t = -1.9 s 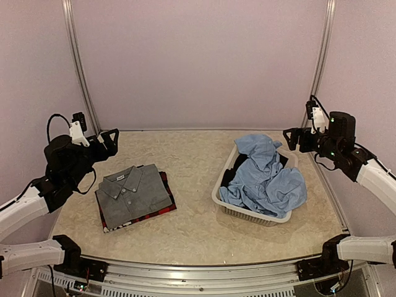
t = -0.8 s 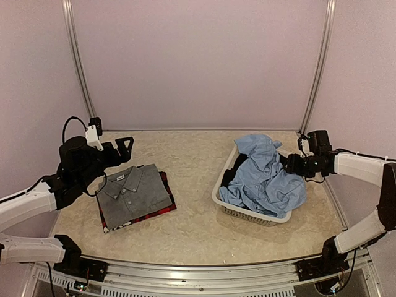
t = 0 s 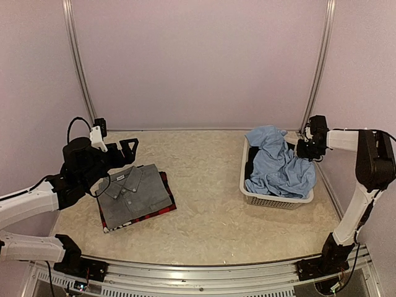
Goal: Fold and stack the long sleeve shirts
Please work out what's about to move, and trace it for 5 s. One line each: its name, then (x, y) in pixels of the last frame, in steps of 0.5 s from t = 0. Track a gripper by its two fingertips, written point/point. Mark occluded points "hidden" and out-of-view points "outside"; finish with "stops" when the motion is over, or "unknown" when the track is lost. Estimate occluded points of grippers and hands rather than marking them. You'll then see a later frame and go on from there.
light blue long sleeve shirt: (279, 165) (288, 167) (293, 170) (295, 174) (293, 174) (292, 171) (289, 159) (286, 144) (282, 135) stops
white plastic laundry basket: (276, 171) (285, 173) (290, 176) (291, 179) (288, 179) (288, 176) (286, 163) (283, 150) (280, 143) stops
black garment: (270, 165) (278, 167) (283, 170) (284, 173) (281, 173) (281, 169) (279, 158) (277, 145) (274, 138) stops
robot's left gripper: (117, 144)/(137, 141) (119, 147)/(140, 144) (128, 143)/(149, 141) (124, 143)/(146, 141) (124, 145)/(146, 143) (122, 148)/(144, 145) (121, 149)/(143, 146) (120, 151)/(143, 148) (119, 153)/(142, 150) (126, 172)/(148, 170) (138, 216)/(161, 214)
robot's right gripper: (300, 154)/(303, 154) (309, 152)/(312, 152) (312, 166)/(323, 165) (280, 151)/(300, 147) (248, 173)/(262, 168) (250, 168)/(261, 163) (243, 162)/(253, 156) (248, 147)/(257, 140) (246, 139)/(254, 132) (242, 140)/(257, 127) (241, 127)/(260, 115)

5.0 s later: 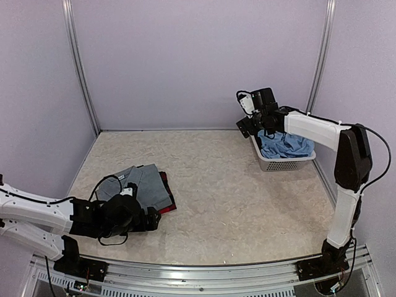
folded grey button shirt: (133, 195) (133, 190) (133, 179) (136, 168) (137, 165) (136, 165) (127, 162) (114, 159) (108, 158) stops
folded red plaid shirt: (136, 201) (136, 196) (136, 185) (138, 173) (139, 170) (139, 170) (129, 168) (116, 164) (110, 164) stops
robot's left gripper: (137, 218)/(160, 215) (127, 223)/(150, 218) (117, 211)/(138, 202) (124, 185)/(144, 177) (141, 170)/(164, 165) (150, 170)/(173, 174) (138, 169)/(157, 174) (120, 165)/(140, 169) (111, 167)/(132, 171) (114, 171)/(136, 175) (132, 158)/(154, 160)
robot's right gripper: (241, 127)/(260, 115) (243, 134)/(262, 121) (243, 135)/(262, 123) (245, 138)/(264, 126) (242, 142)/(262, 131) (241, 145)/(260, 135) (238, 148)/(257, 137) (237, 148)/(257, 138) (251, 137)/(272, 130) (273, 138)/(290, 135) (274, 152)/(279, 151)

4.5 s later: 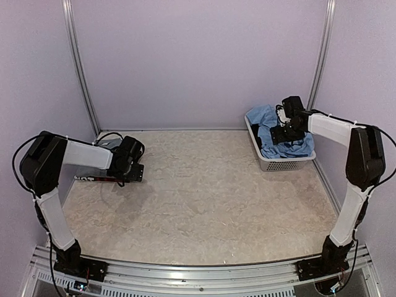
light blue long sleeve shirt: (282, 135) (282, 135) (283, 114) (244, 123) (209, 133) (177, 145) (148, 153) (138, 146) (156, 167) (173, 179) (176, 180)
white plastic laundry basket: (280, 142) (280, 142) (280, 142) (280, 142) (280, 142) (280, 142) (280, 142) (280, 142) (280, 142) (285, 141) (292, 140)
black garment: (274, 137) (274, 137) (274, 137) (274, 137) (274, 137) (274, 137) (274, 137) (274, 137) (274, 137) (279, 137) (287, 135)
robot's left gripper: (116, 170)/(137, 174) (132, 156)/(155, 158) (130, 137)/(154, 135) (132, 133)/(153, 133) (169, 137)/(186, 155) (177, 136)/(178, 137) (124, 110)/(124, 110) (111, 88)/(111, 88) (164, 117)/(164, 117) (190, 134)/(191, 134) (193, 136)/(193, 136)
robot's right gripper: (273, 139)/(289, 136) (275, 152)/(278, 151) (277, 81)/(277, 81) (217, 70)/(217, 70) (203, 58)/(203, 58) (203, 69)/(204, 69) (228, 109)/(244, 108) (256, 127)/(273, 126) (246, 141)/(257, 140) (260, 138)/(263, 138) (268, 138)/(270, 138)

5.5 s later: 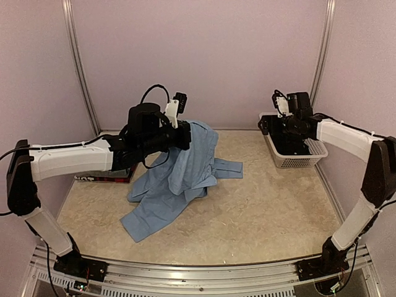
light blue long sleeve shirt: (181, 176) (193, 181) (197, 186) (201, 184) (212, 181) (221, 181) (227, 183) (241, 200) (244, 203) stops
robot's left gripper: (199, 128)/(202, 128) (224, 137)/(234, 139) (201, 158)/(219, 164) (188, 162)/(205, 170) (186, 171)/(200, 184) (202, 178)/(210, 187) (216, 186)/(216, 186) (257, 224)/(257, 224) (279, 226)/(280, 229) (220, 185)/(231, 200) (188, 173)/(205, 187)
robot's right gripper: (258, 125)/(277, 125) (251, 152)/(268, 149) (243, 176)/(260, 171) (243, 180)/(244, 180) (258, 153)/(258, 153) (267, 149)/(267, 149) (270, 151)/(271, 150) (275, 149)/(284, 147) (274, 156)/(285, 153) (258, 173)/(271, 166) (245, 219)/(262, 207)

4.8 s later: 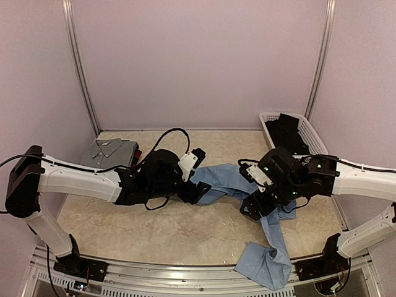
light blue long sleeve shirt: (244, 202) (244, 202) (244, 202) (244, 201) (244, 200) (243, 200) (242, 199) (235, 198) (230, 196) (228, 196) (222, 195)
robot's left gripper: (195, 174)/(210, 187) (180, 173)/(196, 188) (172, 162)/(186, 180) (190, 171)/(198, 194) (200, 175)/(209, 195) (199, 172)/(205, 183) (195, 177)/(195, 178) (186, 163)/(186, 163) (177, 157)/(177, 157) (177, 158)/(177, 158) (174, 154)/(174, 154)
robot's right gripper: (242, 210)/(258, 198) (260, 210)/(264, 207) (268, 170)/(268, 170) (272, 165)/(272, 165) (271, 164)/(271, 164) (272, 164)/(272, 164) (272, 164)/(272, 164) (238, 195)/(244, 190) (230, 194)/(245, 182) (240, 196)/(256, 183) (245, 203)/(261, 188)

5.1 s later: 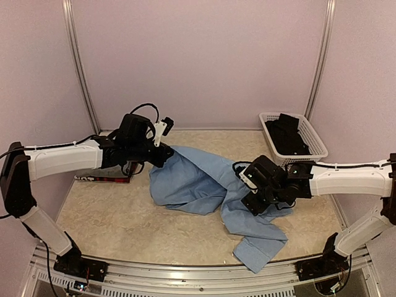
light blue long sleeve shirt: (221, 194) (210, 191) (203, 189) (202, 189) (202, 189) (203, 189) (208, 179) (204, 147) (198, 116) (200, 120) (212, 135)
robot's left gripper: (173, 153)/(173, 153) (158, 146)/(158, 146) (151, 145)/(151, 145) (152, 145)/(152, 145) (152, 146)/(152, 146) (152, 148)/(152, 148) (147, 146)/(147, 146) (134, 78)/(134, 78) (122, 69)/(122, 69) (96, 50)/(96, 50) (99, 49)/(100, 49)
robot's right gripper: (246, 204)/(261, 189) (246, 201)/(261, 190) (258, 204)/(270, 201) (257, 207)/(267, 207) (258, 201)/(265, 202) (257, 195)/(260, 196) (261, 153)/(261, 153) (271, 68)/(271, 68) (278, 60)/(278, 60) (318, 46)/(318, 46) (317, 43)/(317, 43)

